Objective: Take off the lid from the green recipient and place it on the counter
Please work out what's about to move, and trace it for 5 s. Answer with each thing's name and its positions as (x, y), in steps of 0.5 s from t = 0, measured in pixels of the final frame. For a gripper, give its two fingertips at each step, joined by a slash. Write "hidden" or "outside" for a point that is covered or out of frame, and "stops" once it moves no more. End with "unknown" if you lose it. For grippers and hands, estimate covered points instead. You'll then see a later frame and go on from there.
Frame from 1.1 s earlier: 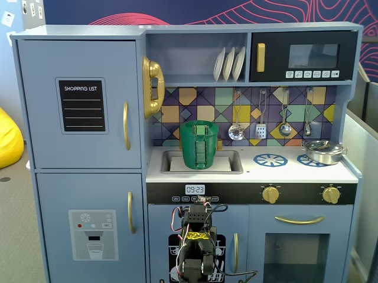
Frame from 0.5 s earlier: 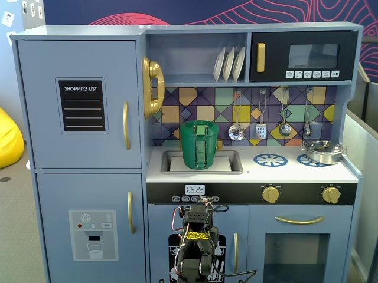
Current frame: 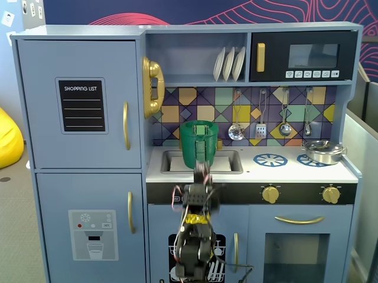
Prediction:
green lid: (199, 129) (199, 129) (199, 129) (199, 129) (199, 129) (199, 129) (199, 129) (199, 128) (199, 127) (198, 124) (215, 119)
black robot gripper: (199, 176)/(203, 176) (195, 150)/(207, 150) (193, 133)/(210, 133) (193, 130)/(212, 130) (193, 130)/(212, 131) (194, 127)/(212, 129) (194, 128)/(211, 129) (194, 129)/(208, 130) (195, 128)/(206, 128) (194, 125)/(206, 125) (208, 120)/(219, 120)

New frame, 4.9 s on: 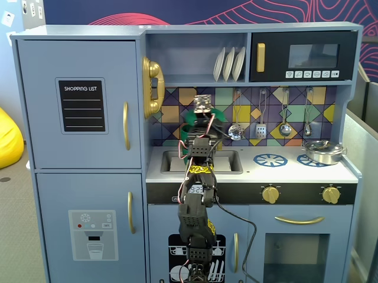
green lid: (204, 117) (256, 124) (269, 157) (269, 161) (269, 164) stops
black robot gripper: (199, 119)/(210, 119) (245, 126)/(255, 126) (258, 157)/(269, 157) (258, 160)/(270, 162) (257, 163)/(272, 166) (238, 176)/(250, 178) (215, 192)/(222, 193) (196, 206)/(200, 206) (196, 209)/(200, 209) stops

